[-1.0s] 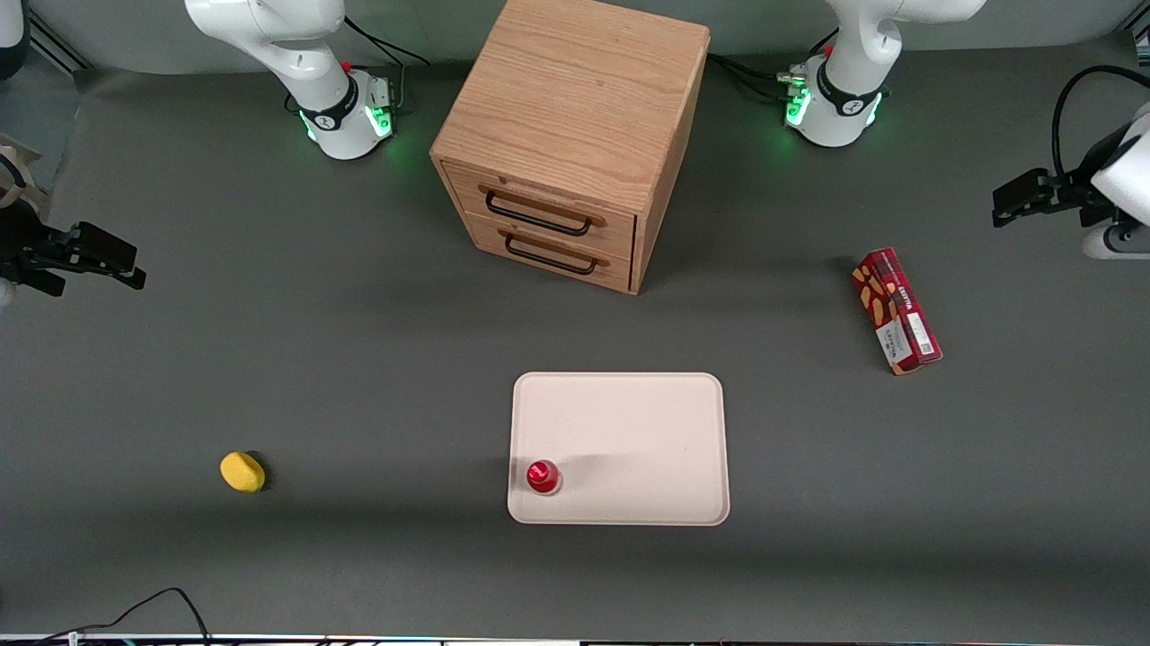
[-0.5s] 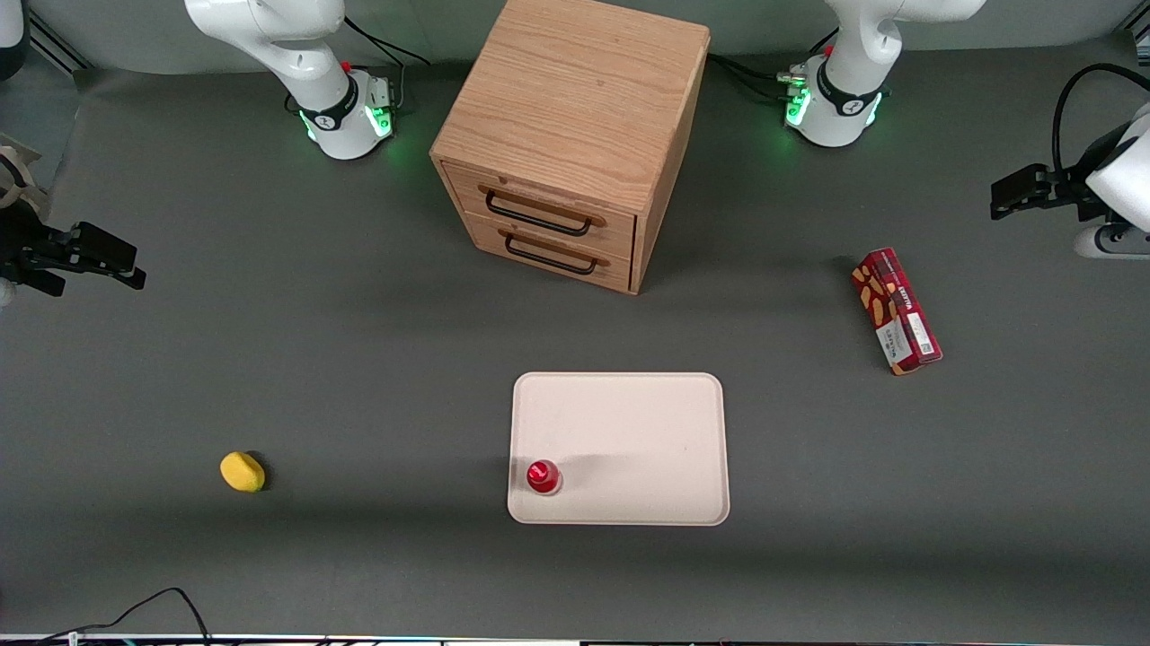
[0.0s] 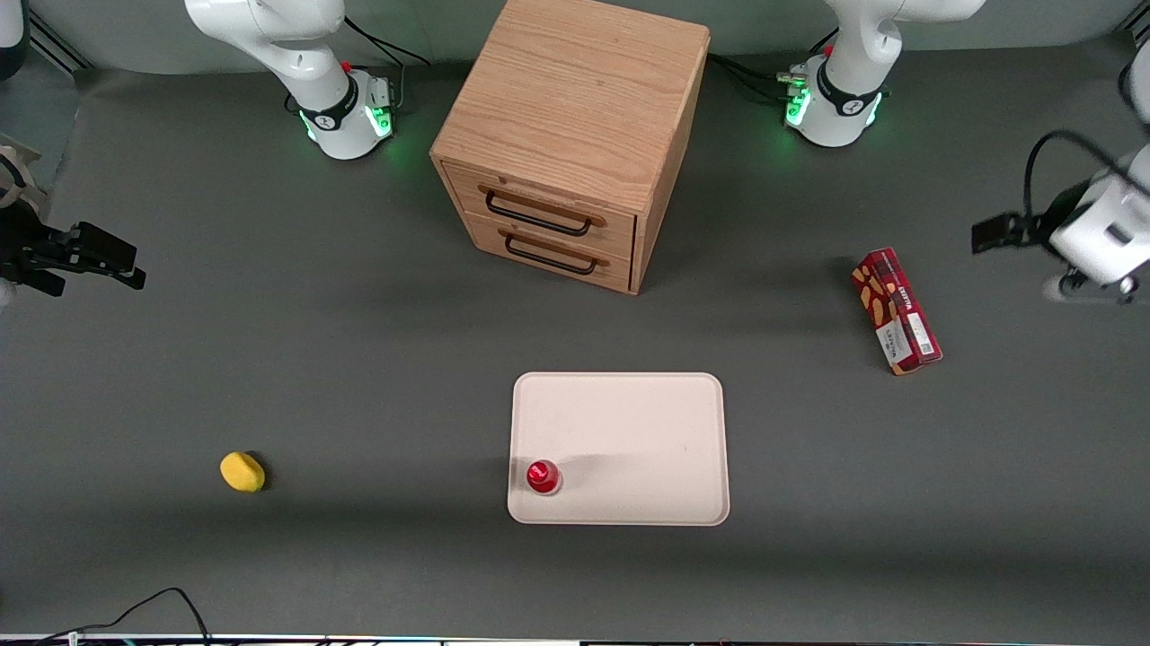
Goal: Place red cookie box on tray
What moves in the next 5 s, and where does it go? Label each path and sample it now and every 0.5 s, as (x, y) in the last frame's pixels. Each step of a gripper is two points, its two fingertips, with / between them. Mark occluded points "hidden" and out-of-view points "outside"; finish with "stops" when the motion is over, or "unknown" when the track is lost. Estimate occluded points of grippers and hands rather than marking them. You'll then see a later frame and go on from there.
red cookie box: (897, 312) (897, 312) (897, 312) (897, 312) (893, 310) (916, 282) (920, 239) (876, 218) (700, 329) (669, 395) (674, 411)
gripper: (977, 244)/(1050, 244) (917, 301)/(972, 298) (899, 317)/(948, 311) (888, 329)/(934, 321) (895, 325)/(909, 322) (901, 304)/(916, 302) (1001, 221)/(1020, 221) (868, 234)/(888, 232) (683, 359)/(699, 354) (676, 427)/(691, 423) (680, 442)/(693, 438)

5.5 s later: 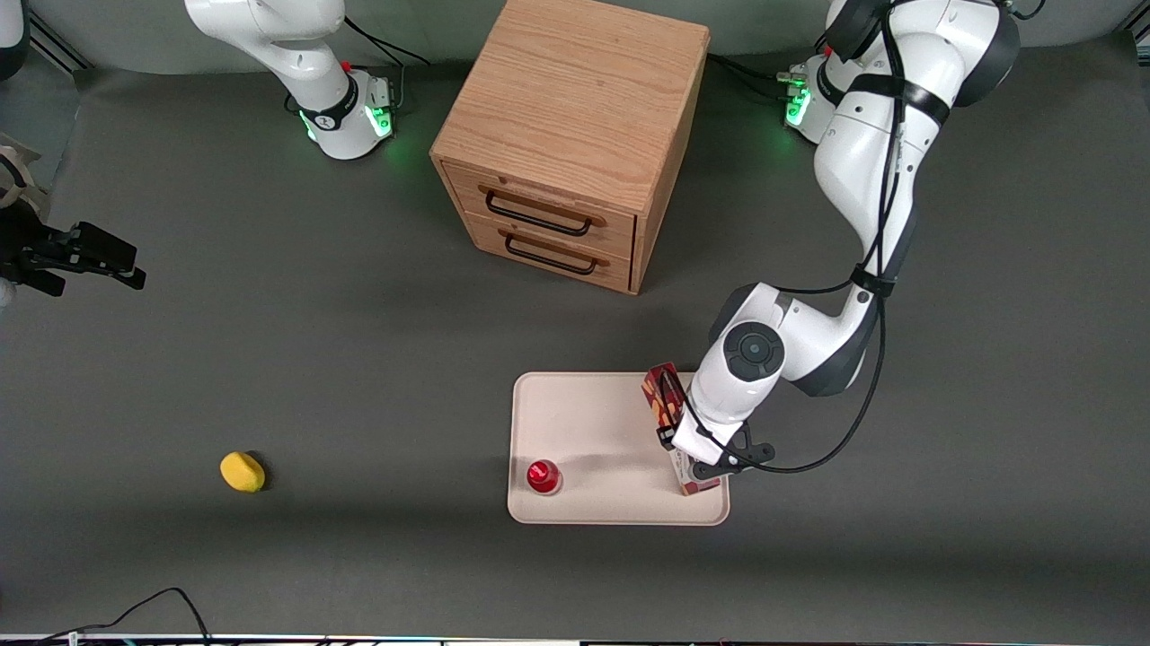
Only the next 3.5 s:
gripper: (679, 446)/(693, 443) (684, 448)/(697, 444) (686, 450)/(701, 445) (676, 451)/(720, 437) (689, 417)/(741, 397) (756, 313)/(825, 297) (912, 239)/(993, 232) (1005, 206)/(1086, 209)

